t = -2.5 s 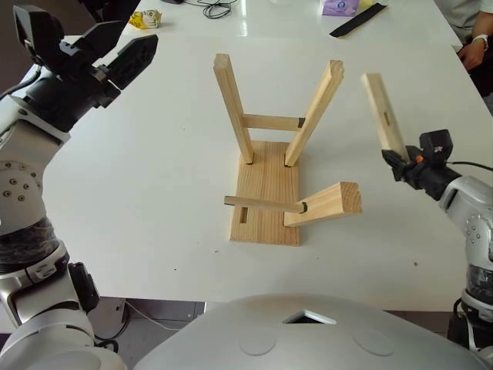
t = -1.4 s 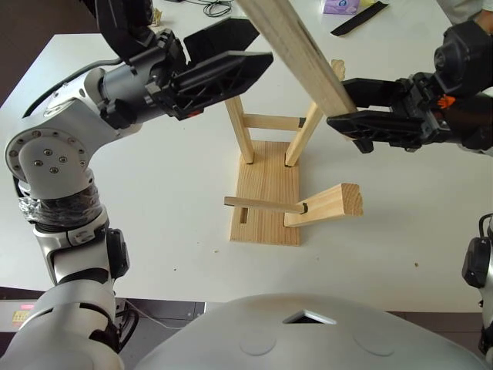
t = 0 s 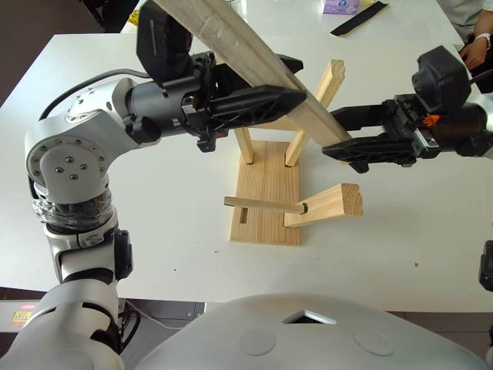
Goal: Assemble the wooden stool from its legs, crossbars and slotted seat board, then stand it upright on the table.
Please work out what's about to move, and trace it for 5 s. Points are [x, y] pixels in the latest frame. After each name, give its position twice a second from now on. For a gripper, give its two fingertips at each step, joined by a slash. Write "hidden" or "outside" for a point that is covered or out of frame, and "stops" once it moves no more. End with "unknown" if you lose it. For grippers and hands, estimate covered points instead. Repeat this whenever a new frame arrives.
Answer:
wooden stool leg: [260, 69] [258, 71] [258, 69] [216, 48] [148, 137] [169, 190] [191, 214] [193, 210] [190, 200] [192, 213] [192, 204]
left gripper: [303, 64]/[307, 95] [301, 70]/[305, 99] [295, 66]/[299, 92] [208, 9]/[216, 27] [184, 133]/[186, 164] [193, 178]/[196, 205] [216, 194]/[220, 224] [215, 194]/[219, 222] [213, 185]/[217, 213] [215, 198]/[218, 225] [214, 191]/[216, 218]
right gripper: [322, 150]/[327, 114] [318, 154]/[324, 118] [317, 157]/[317, 112] [357, 148]/[364, 109] [378, 194]/[389, 160] [374, 200]/[386, 163] [374, 203]/[382, 167] [370, 208]/[378, 171] [366, 213]/[374, 175] stops

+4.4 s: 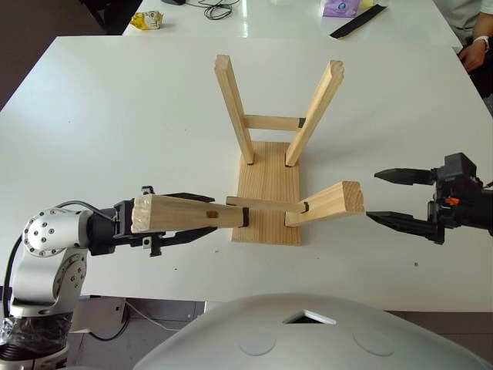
wooden stool leg: [192, 215] [193, 203] [187, 210] [180, 214] [180, 211] [181, 210] [185, 208] [196, 202] [197, 197] [210, 175] [223, 160]
wooden stool assembly: [279, 165] [279, 165] [275, 167] [267, 173] [263, 176] [262, 177] [264, 177] [268, 175] [267, 170] [270, 147] [274, 133]
left gripper: [215, 200]/[218, 227] [215, 190]/[216, 217] [211, 196]/[212, 224] [207, 201]/[206, 230] [207, 201]/[204, 229] [208, 200]/[205, 228] [212, 200]/[208, 226] [220, 196]/[216, 221] [221, 192]/[218, 217] [229, 170]/[230, 193] [240, 156]/[243, 178]
right gripper: [365, 214]/[374, 175] [363, 214]/[371, 175] [362, 217]/[371, 178] [358, 226]/[364, 184] [353, 230]/[358, 187] [347, 233]/[349, 187] [339, 226]/[342, 179] [326, 217]/[328, 169] [322, 206]/[327, 161] [321, 165]/[340, 131] [342, 123]/[368, 96]

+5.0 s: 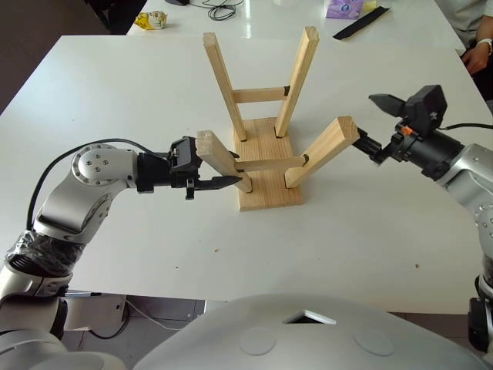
wooden stool leg: [223, 160] [227, 153] [230, 148] stops
wooden stool assembly: [274, 133] [276, 129] [278, 124] stops
left gripper: [240, 156]/[243, 178] [241, 150]/[245, 171] [244, 145]/[248, 166] [244, 145]/[248, 166] [246, 144]/[250, 165] [246, 144]/[250, 165] [247, 144]/[251, 165] [247, 144]/[251, 165] [246, 143]/[251, 163] [245, 142]/[250, 162] [237, 164]/[243, 187]
right gripper: [342, 123]/[368, 96] [303, 0]/[347, 0] [230, 90]/[266, 72] [241, 93]/[268, 80] [245, 137]/[267, 124] [241, 123]/[265, 111] [243, 120]/[270, 108] [262, 20]/[305, 18] [351, 0]/[392, 0] [375, 17]/[406, 14] [355, 40]/[381, 34]

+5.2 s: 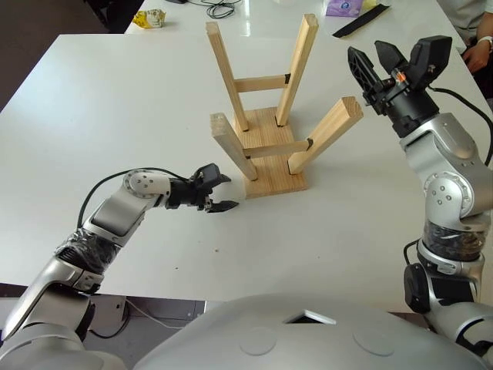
wooden stool leg: [233, 146] [231, 146] [231, 146] [231, 146] [231, 146] [237, 145] [249, 149] [282, 166] [303, 172] [312, 169] [313, 169]
wooden stool assembly: [277, 122] [277, 122] [277, 122] [277, 122] [277, 122] [278, 119] [280, 121] [280, 127] [277, 132] [270, 135] [270, 135]
left gripper: [231, 180]/[239, 203] [190, 144]/[208, 170] [181, 53]/[206, 78] [205, 44]/[238, 64] [238, 57]/[270, 82] [217, 38]/[241, 50] [224, 69]/[237, 88] [267, 123]/[275, 155] [275, 90]/[289, 126] [264, 22]/[287, 67] [227, 59]/[249, 94]
right gripper: [350, 47]/[376, 41] [371, 95]/[395, 91] [371, 92]/[394, 87] [364, 28]/[387, 18] [317, 65]/[337, 51] [330, 51]/[344, 40] [320, 115]/[327, 100] [318, 187]/[323, 171] [330, 176]/[337, 164] [334, 159]/[343, 148] [338, 160]/[348, 149]

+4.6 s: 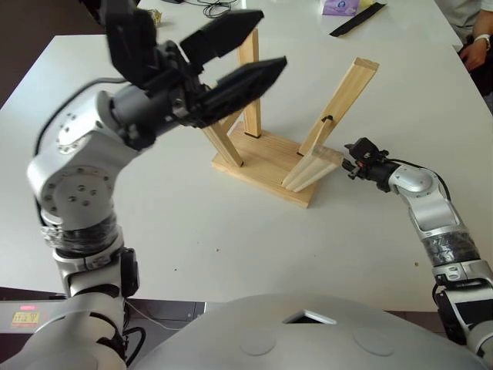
wooden stool leg: [313, 169] [313, 169] [313, 169] [327, 170] [324, 167] [324, 166] [325, 167] [333, 168] [341, 170] [351, 175] [343, 184]
wooden stool assembly: [270, 135] [270, 135] [270, 135] [276, 138] [271, 137] [270, 136] [270, 137] [271, 142] [272, 146] [275, 157] [270, 160]
left gripper: [263, 13]/[287, 59] [221, 66]/[243, 99] [179, 120]/[200, 139] [206, 133]/[223, 156] [204, 138]/[222, 159] [195, 133]/[214, 154] [187, 131]/[207, 152] [197, 147]/[213, 166] [207, 163]/[219, 181] [209, 182]/[222, 200] [201, 184]/[216, 201]
right gripper: [334, 156]/[344, 146] [338, 161]/[348, 150] [342, 165]/[352, 154] [333, 171]/[343, 158] [328, 168]/[339, 154] [334, 166]/[344, 154] [338, 166]/[347, 154] [331, 165]/[339, 152] [324, 164]/[332, 150] [327, 177]/[334, 162] [327, 190]/[336, 176]

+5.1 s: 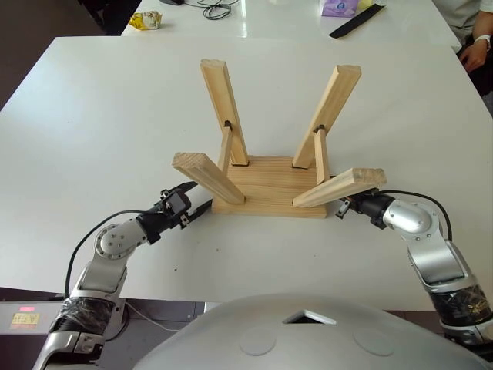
wooden stool leg: [340, 187] [345, 190] [347, 198] [344, 200] [344, 201] [344, 201] [344, 200] [343, 198] [344, 187] [349, 166] [356, 152]
wooden stool assembly: [268, 160] [270, 164] [271, 170] [270, 172] [270, 172] [270, 172] [270, 171] [271, 168] [271, 168] [271, 174] [275, 169]
left gripper: [198, 183]/[213, 200] [199, 190]/[215, 206] [196, 197]/[214, 212] [193, 198]/[212, 213] [200, 208]/[215, 224] [207, 218]/[219, 236] [210, 215]/[223, 233] [212, 209]/[225, 226] [211, 213]/[222, 227] [208, 228]/[218, 244] [204, 222]/[216, 239]
right gripper: [327, 193]/[337, 180] [332, 200]/[339, 189] [334, 208]/[340, 197] [334, 211]/[340, 200] [329, 220]/[336, 209] [325, 229]/[331, 218] [323, 228]/[329, 217] [321, 225]/[328, 215] [324, 226]/[332, 216] [338, 233]/[345, 224] [346, 235]/[352, 226]

